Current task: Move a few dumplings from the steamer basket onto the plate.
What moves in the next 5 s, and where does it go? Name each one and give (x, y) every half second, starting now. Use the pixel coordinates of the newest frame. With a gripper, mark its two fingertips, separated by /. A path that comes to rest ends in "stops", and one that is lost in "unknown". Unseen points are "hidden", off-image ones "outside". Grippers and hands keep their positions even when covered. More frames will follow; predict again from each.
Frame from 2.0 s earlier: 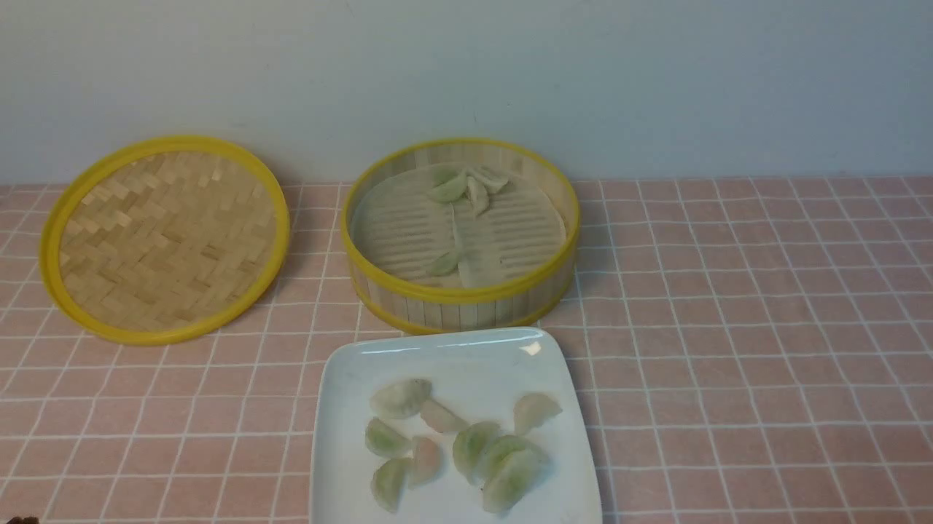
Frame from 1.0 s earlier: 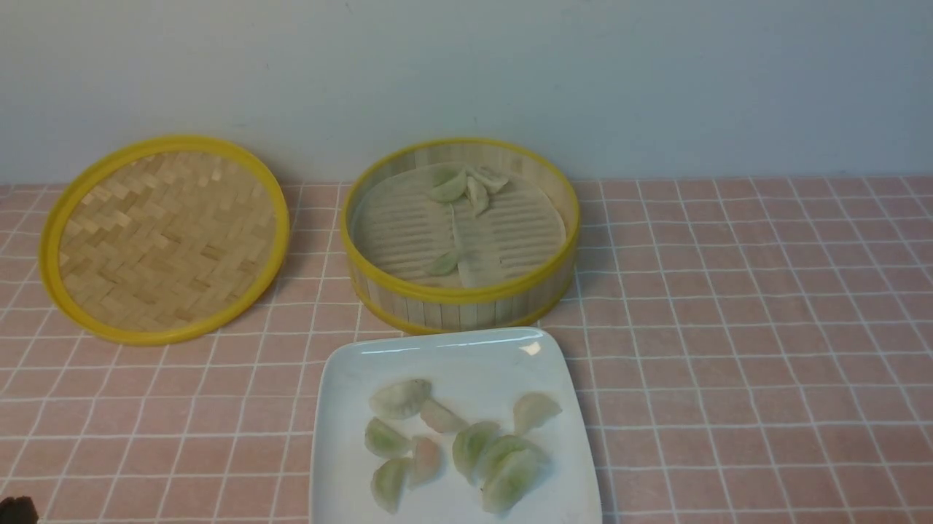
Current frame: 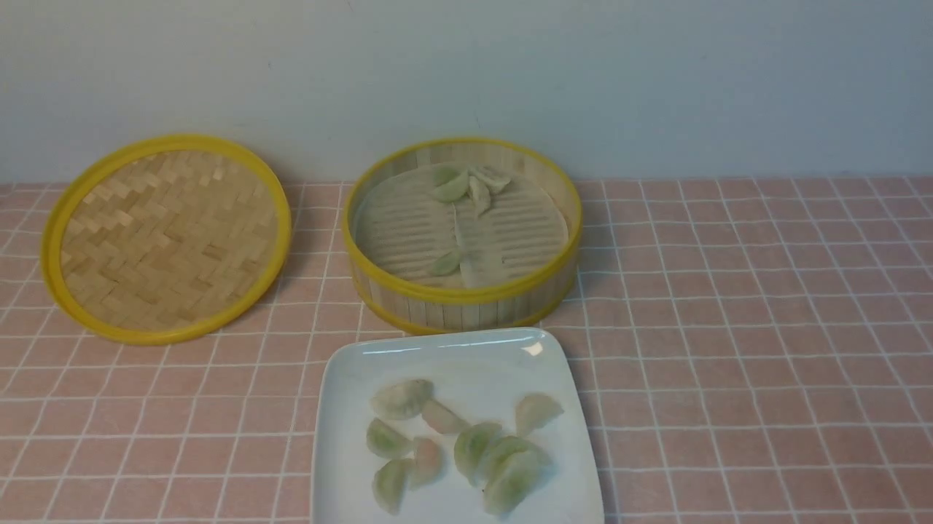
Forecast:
green dumpling: (443, 263) (443, 263) (443, 263) (443, 263) hidden (432, 264) (432, 381) (455, 488) (455, 493) stops
robot's left gripper: outside (134, 270)/(134, 270) (390, 219)/(390, 219) (436, 232)/(462, 247) (446, 258)/(458, 265) (414, 176)/(430, 183) (448, 418)/(464, 428) (444, 435)/(486, 463) (365, 296)/(366, 296) (193, 202)/(193, 202) (149, 189)/(149, 189)
robot's right gripper: outside outside outside outside outside outside outside (871, 196)/(872, 196) (608, 101)/(608, 101) (524, 159)/(531, 156) (495, 188)/(515, 173)

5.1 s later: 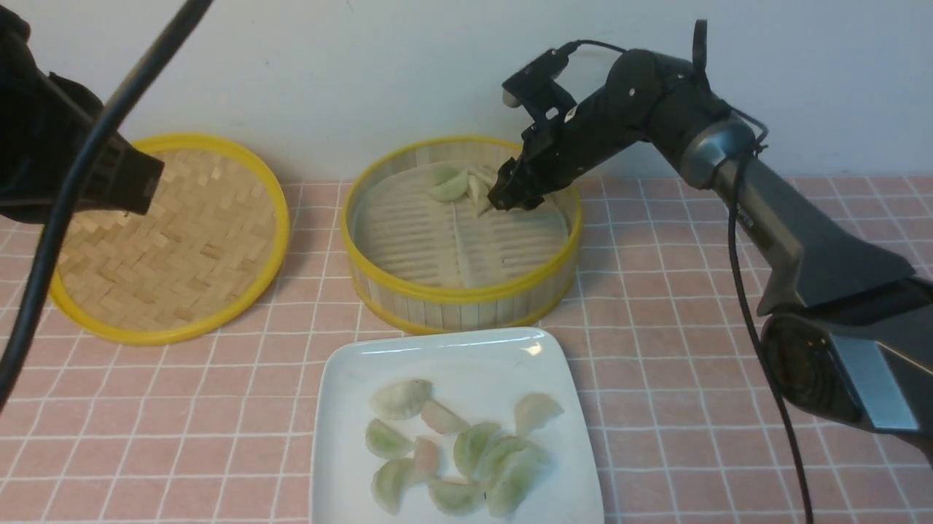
pale white dumpling: (488, 178) (488, 178) (488, 178) (485, 176) (490, 179) (502, 186) (511, 166) (511, 220) (509, 263) (514, 263) (535, 258)
robot's left gripper: (146, 187)/(146, 187) (124, 182)/(124, 182) (110, 177)/(110, 177) (114, 178)/(114, 178) (114, 178)/(114, 178) (114, 178)/(114, 178) (114, 178)/(114, 178) (114, 178)/(114, 178) (115, 179)/(115, 179) stops
robot's right gripper: (495, 200)/(515, 182) (492, 212)/(506, 190) (489, 174)/(505, 150) (487, 192)/(502, 169) (500, 189)/(501, 188) (511, 183)/(511, 183) (513, 171)/(513, 170) (520, 74)/(520, 74) (516, 148)/(517, 147) (500, 250)/(533, 227) (498, 288)/(528, 259)

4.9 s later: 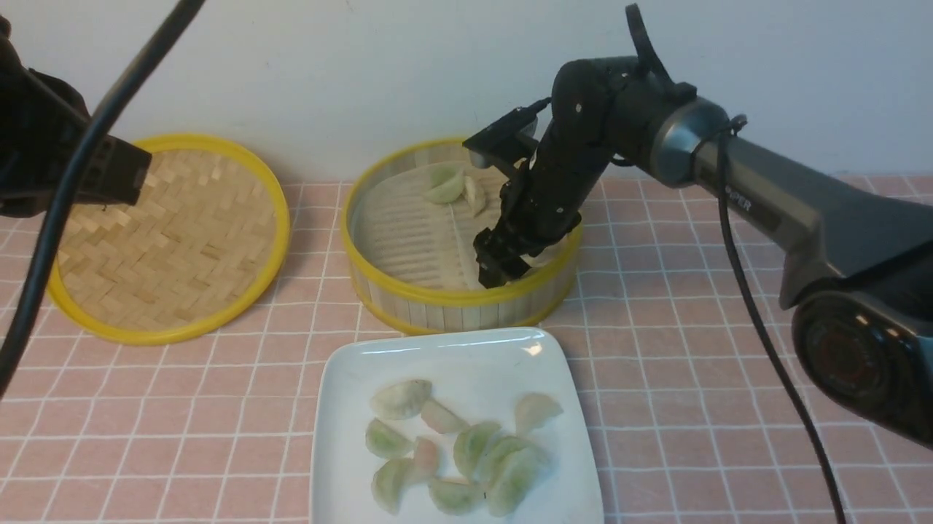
pale white dumpling: (534, 259) (539, 254) (541, 346) (467, 400) stops
robot's left gripper: (121, 182)/(121, 182) (121, 182)/(121, 182) (120, 184)/(120, 184) (119, 186)/(119, 186) (120, 187)/(120, 187) (173, 180)/(173, 180) (150, 182)/(150, 182) outside (16, 406)/(16, 406) (20, 474)/(20, 474) outside
robot's right gripper: (490, 284)/(525, 254) (508, 251)/(515, 245) (515, 309)/(524, 305) (449, 344)/(489, 326) (624, 156)/(625, 155) outside outside stops

